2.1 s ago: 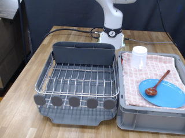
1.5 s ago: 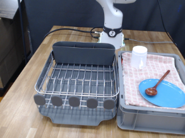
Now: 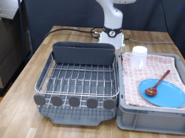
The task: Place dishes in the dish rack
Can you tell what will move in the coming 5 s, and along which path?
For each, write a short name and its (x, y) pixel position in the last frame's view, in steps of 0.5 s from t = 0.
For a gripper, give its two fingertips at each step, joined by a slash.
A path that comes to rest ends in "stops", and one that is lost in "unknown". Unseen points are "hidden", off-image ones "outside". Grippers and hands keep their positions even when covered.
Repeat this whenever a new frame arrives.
gripper: outside outside (165, 20)/outside (165, 28)/outside (165, 39)/outside (166, 50)/outside (163, 62)/outside (161, 69)/(181, 76) (157, 74)/(177, 82) (154, 78)/(174, 86) (153, 80)/(172, 87)

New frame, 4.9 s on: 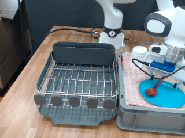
brown wooden spoon: (158, 84) (158, 84) (161, 83) (162, 75) (164, 68) (158, 63) (141, 54) (136, 48) (129, 41) (116, 36) (113, 35)
gripper: (153, 79)/(172, 87) (154, 81)/(168, 86) (160, 83)/(161, 84) (163, 78)/(165, 79) (165, 67)/(167, 68) (157, 64)/(159, 65) (143, 55)/(144, 56) (137, 49)/(138, 50) (129, 42)/(130, 43) (116, 37)/(116, 38) (115, 36)/(115, 37)

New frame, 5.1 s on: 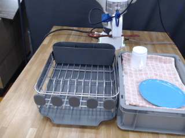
brown wooden spoon: (113, 35) (110, 35) (109, 35) (107, 35) (103, 36) (98, 39) (93, 47) (90, 50) stops
gripper: (114, 36)/(114, 37) (110, 36)/(111, 37) (111, 36)/(111, 36) (109, 35)/(109, 36) (105, 36)/(105, 37) (100, 38)/(100, 39) (96, 40)/(96, 44) (94, 41)/(93, 49) (96, 40)/(94, 49) (99, 33)/(97, 41) (98, 30)/(99, 39)

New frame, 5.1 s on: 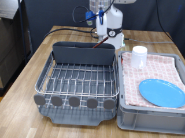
gripper: (99, 31)/(100, 39) (110, 31)/(118, 40) (122, 37)/(136, 45) (127, 39)/(144, 46) (139, 44)/(158, 51) (144, 51)/(164, 57) (142, 68)/(161, 71) (142, 71)/(160, 73) (142, 72)/(160, 74) (140, 75)/(157, 77) (139, 78)/(156, 78)

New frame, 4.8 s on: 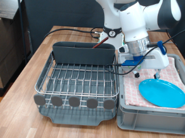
blue plate: (163, 93) (163, 93) (163, 93) (165, 94) (168, 94) (167, 93) (161, 87) (155, 81) (151, 67) (148, 54) (139, 48)
gripper: (139, 77)/(156, 78) (140, 79)/(158, 79) (141, 81)/(158, 82) (143, 82)/(155, 82) (148, 82)/(149, 82) (147, 82)/(148, 82) (144, 74)/(144, 74) (140, 64)/(140, 65) (137, 49)/(138, 49) (139, 32)/(140, 32) (130, 28)/(131, 28)

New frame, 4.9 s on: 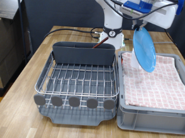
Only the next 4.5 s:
blue plate: (145, 49) (115, 43) (95, 40) (67, 36) (58, 36) (54, 48) (52, 57) (53, 64) (54, 68) (55, 70)
gripper: (135, 29)/(136, 29) (104, 21)/(105, 21) (92, 19)/(93, 19) (62, 12)/(62, 13) (54, 12)/(55, 13) (50, 26)/(50, 27) (47, 37)/(48, 37) (49, 44)/(49, 44) (50, 48)/(50, 49) (51, 50)/(52, 51)

